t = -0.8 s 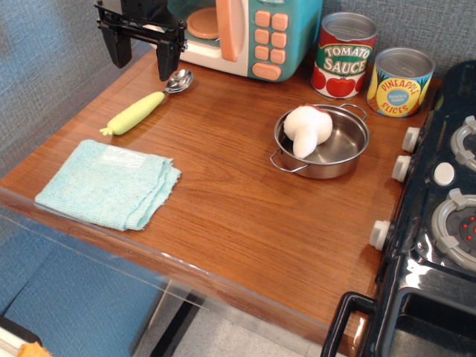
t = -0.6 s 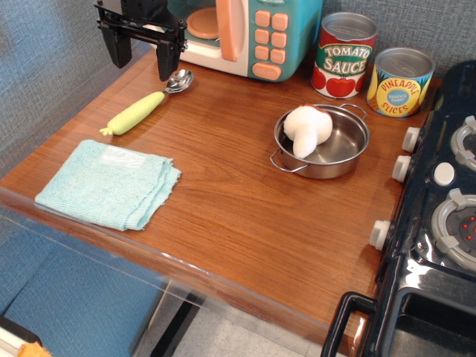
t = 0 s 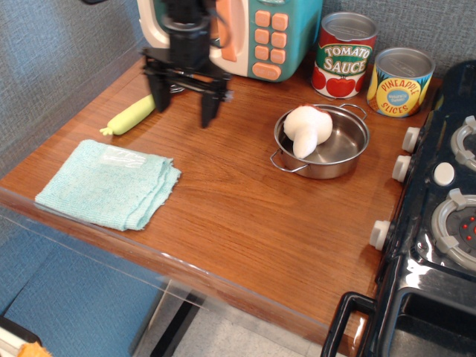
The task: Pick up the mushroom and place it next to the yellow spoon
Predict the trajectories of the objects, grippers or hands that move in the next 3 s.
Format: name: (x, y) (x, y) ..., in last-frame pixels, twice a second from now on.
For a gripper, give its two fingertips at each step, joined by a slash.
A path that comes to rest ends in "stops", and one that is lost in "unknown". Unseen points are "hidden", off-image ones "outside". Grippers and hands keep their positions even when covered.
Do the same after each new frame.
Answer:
white and red plush mushroom: (307, 129) (307, 129) (307, 129) (311, 134) (316, 77) (227, 55) (207, 76)
black robot gripper: (161, 111)/(206, 126) (232, 108)/(282, 128) (281, 129)/(332, 145) (287, 151)/(319, 161) (293, 91)/(314, 98) (206, 68)/(224, 75) (186, 89)/(206, 96)

